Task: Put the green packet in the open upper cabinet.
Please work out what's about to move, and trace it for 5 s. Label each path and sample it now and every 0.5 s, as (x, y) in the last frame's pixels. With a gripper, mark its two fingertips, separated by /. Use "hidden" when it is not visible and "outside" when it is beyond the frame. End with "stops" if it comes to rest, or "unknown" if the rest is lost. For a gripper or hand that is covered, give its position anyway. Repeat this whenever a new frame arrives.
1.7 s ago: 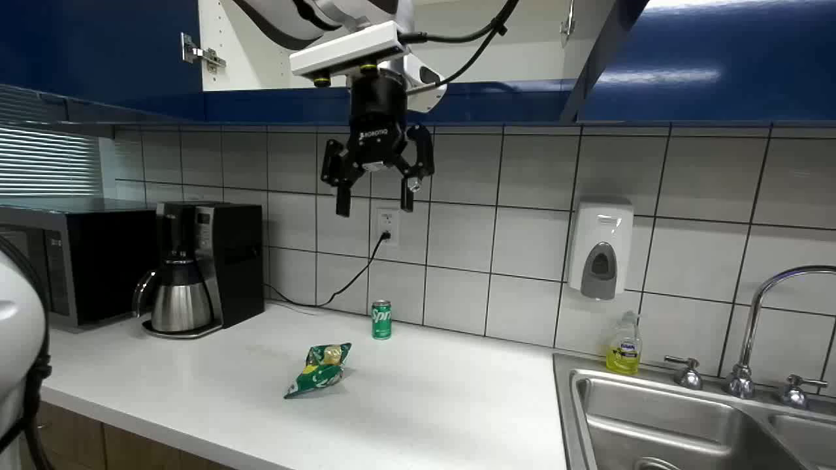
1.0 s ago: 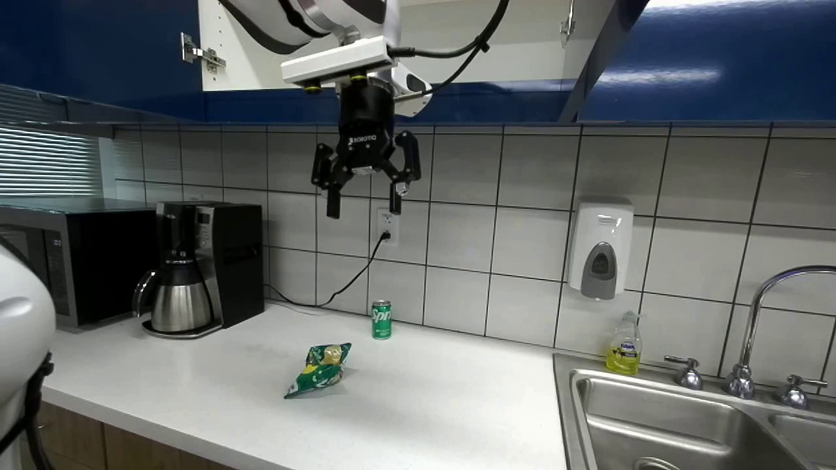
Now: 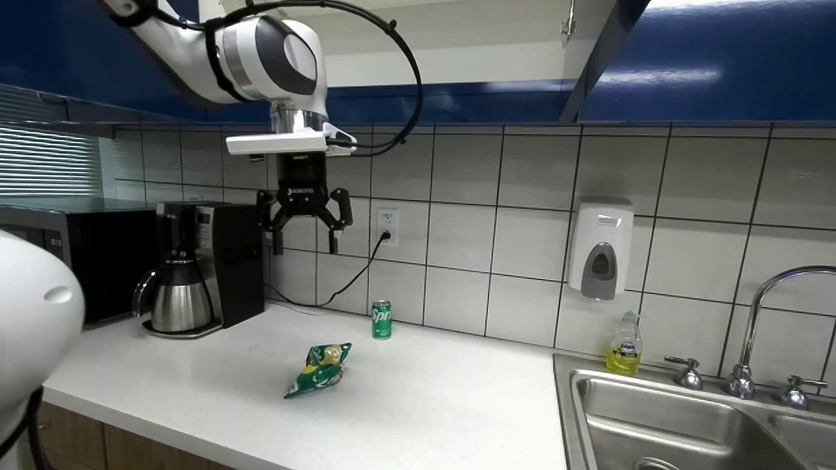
gripper: (334, 253)/(282, 255) (332, 284)/(283, 287) (328, 306)/(280, 309) (329, 305)/(281, 308) (333, 308)/(287, 311) (342, 328)/(299, 331) (339, 345)/(297, 348) (331, 351)/(289, 355) (329, 359)/(287, 363) (329, 361)/(288, 366) (321, 367)/(296, 370)

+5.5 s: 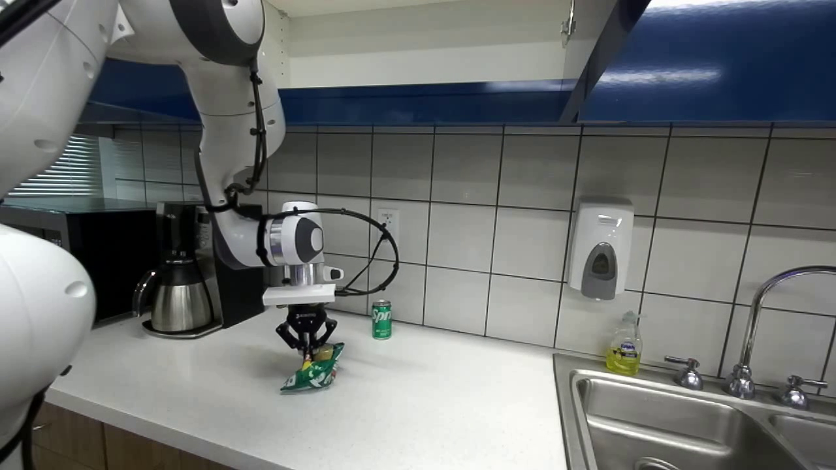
green chip packet: (315, 368) (316, 365) (317, 354) (308, 352) (295, 348) (286, 315) (283, 255) (282, 182) (283, 115) (290, 73) (310, 58)
gripper: (311, 365)/(308, 365) (312, 361)/(311, 361) (315, 349)/(314, 349) (309, 343)/(309, 343) (292, 343)/(292, 343) (282, 315)/(282, 315) (280, 249)/(279, 249) (277, 175)/(276, 176) (278, 106)/(277, 106) (279, 56)/(278, 56) (296, 24)/(295, 24)

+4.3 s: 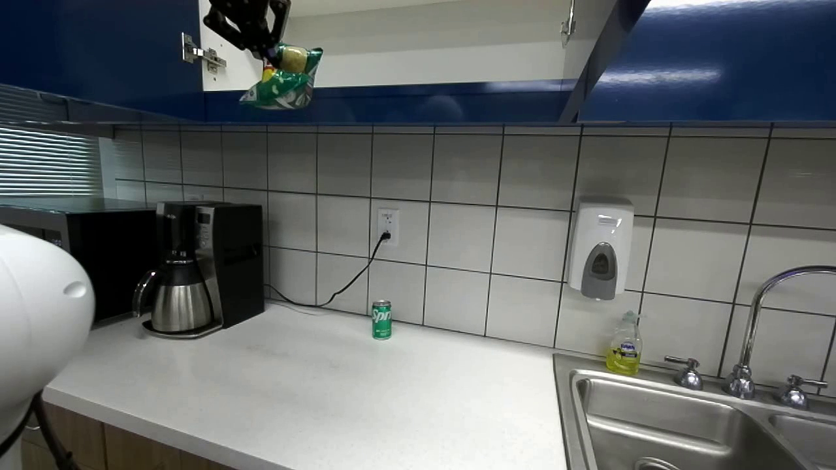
green chip packet: (283, 78) (303, 63) (323, 48) (341, 39) (357, 57) (368, 69) (373, 74) stops
gripper: (278, 72)/(277, 72) (287, 31)/(287, 31) (316, 21)/(316, 21) (338, 35)/(338, 35) (354, 55)/(354, 55) (363, 64)/(363, 64) (368, 72)/(368, 72) (375, 72)/(363, 74) (387, 61)/(355, 66) (388, 54)/(354, 59) (379, 48)/(342, 54)

